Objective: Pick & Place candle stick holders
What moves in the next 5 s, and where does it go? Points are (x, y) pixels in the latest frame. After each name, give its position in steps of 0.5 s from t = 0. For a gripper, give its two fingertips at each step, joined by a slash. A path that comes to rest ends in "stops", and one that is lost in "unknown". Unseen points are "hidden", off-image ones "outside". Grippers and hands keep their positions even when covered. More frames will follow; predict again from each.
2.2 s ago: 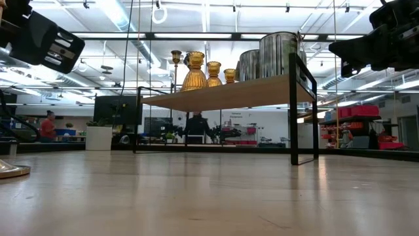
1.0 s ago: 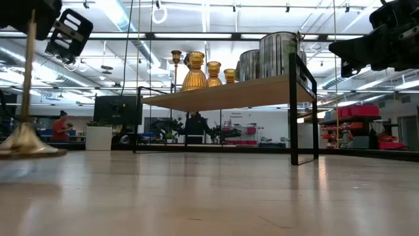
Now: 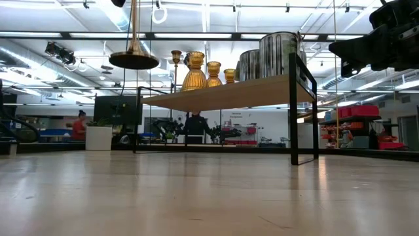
tall brass candlestick holder: (134, 9) (150, 17) (155, 35) (155, 39) (154, 44) (154, 49) (161, 57) (162, 63) (162, 64) (159, 64) (158, 64)
robot's left gripper: outside outside (165, 15)/(166, 13) (164, 24)/(165, 22) (163, 28)/(165, 26) (162, 36)/(164, 35) (171, 41)/(173, 40) (171, 52)/(172, 51) (171, 53)/(173, 52) (169, 55)/(174, 52) (168, 55)/(176, 51)

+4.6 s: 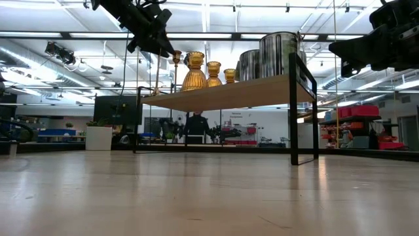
robot's left gripper: (169, 55)/(174, 52) (168, 55)/(176, 51) (165, 49)/(173, 44) (149, 54)/(157, 51) (150, 54)/(154, 48) (151, 54)/(150, 51) (132, 64)/(132, 64) (115, 69)/(115, 69) (103, 71)/(103, 71) (96, 75)/(96, 75) (95, 73)/(94, 72)

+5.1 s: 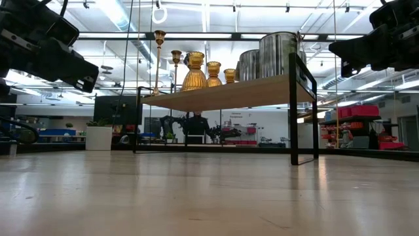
robot's left gripper: (94, 71)/(94, 71) (94, 60)/(94, 60) (93, 50)/(92, 50) (96, 53)/(95, 52) (103, 52)/(102, 52) (103, 50)/(102, 49) stops

